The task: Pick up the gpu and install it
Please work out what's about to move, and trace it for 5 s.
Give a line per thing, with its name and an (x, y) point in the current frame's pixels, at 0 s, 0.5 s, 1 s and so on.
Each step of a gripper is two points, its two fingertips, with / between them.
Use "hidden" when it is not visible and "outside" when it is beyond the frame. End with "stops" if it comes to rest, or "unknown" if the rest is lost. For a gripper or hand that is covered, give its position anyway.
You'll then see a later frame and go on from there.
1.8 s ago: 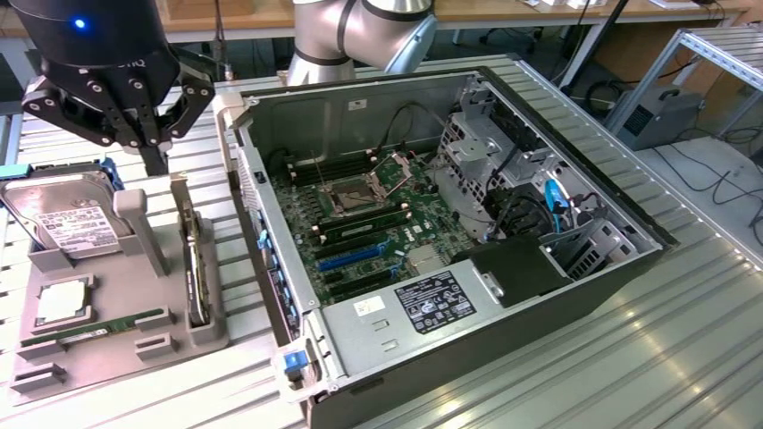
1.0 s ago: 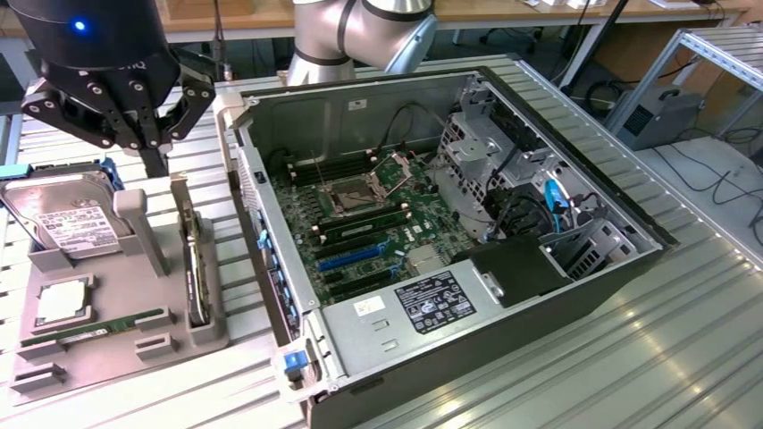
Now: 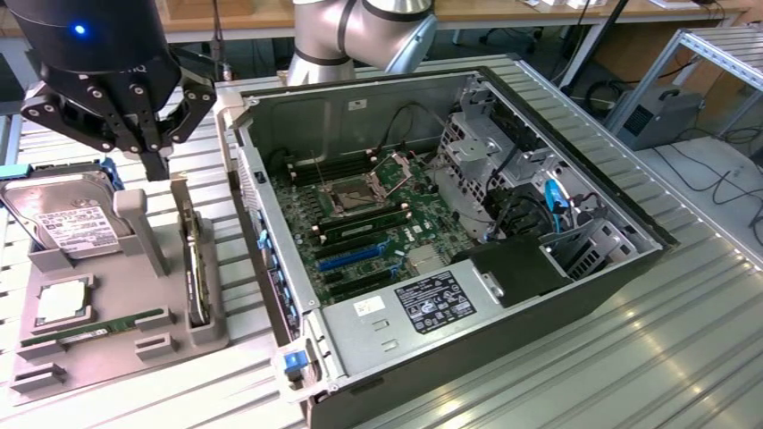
gripper: (160, 173)/(159, 173) (160, 174)/(160, 175) (161, 176)/(160, 176) (161, 178)/(160, 178) (161, 180)/(161, 180) (162, 182)/(161, 182) (162, 184)/(161, 184) (162, 186)/(162, 186) stops

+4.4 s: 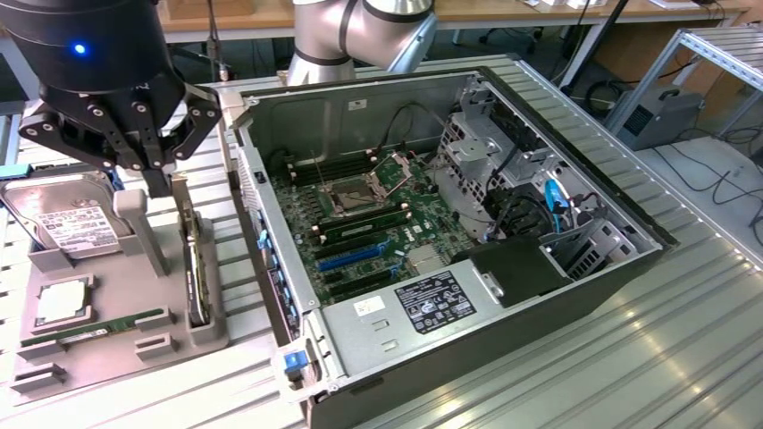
gripper: (163, 190)/(162, 190) (163, 191)/(162, 192) (163, 194)/(163, 194) (164, 197)/(163, 197) (165, 202)/(164, 202) (165, 204)/(164, 205) (165, 205)/(164, 205) (165, 205)/(164, 205) (175, 203)/(155, 206) (186, 200)/(143, 208) (192, 198)/(135, 208)

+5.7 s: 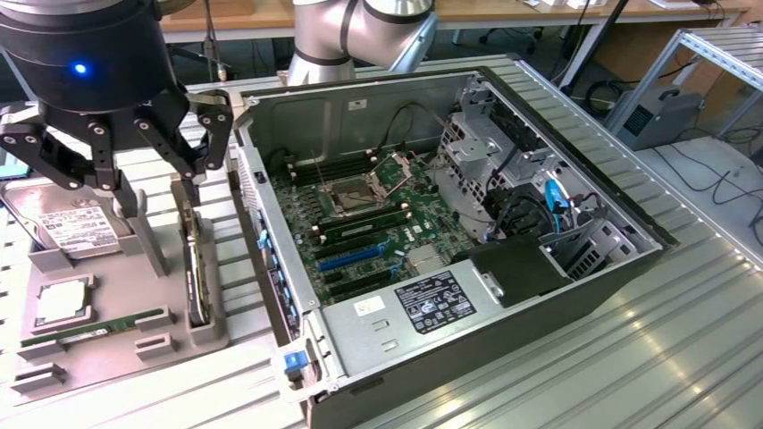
gripper: (192, 199)/(135, 208) (193, 200)/(136, 210) (193, 201)/(136, 211) (194, 203)/(137, 213) (194, 204)/(138, 214) (194, 206)/(139, 215) (196, 210)/(141, 220) (197, 214)/(143, 223) stops

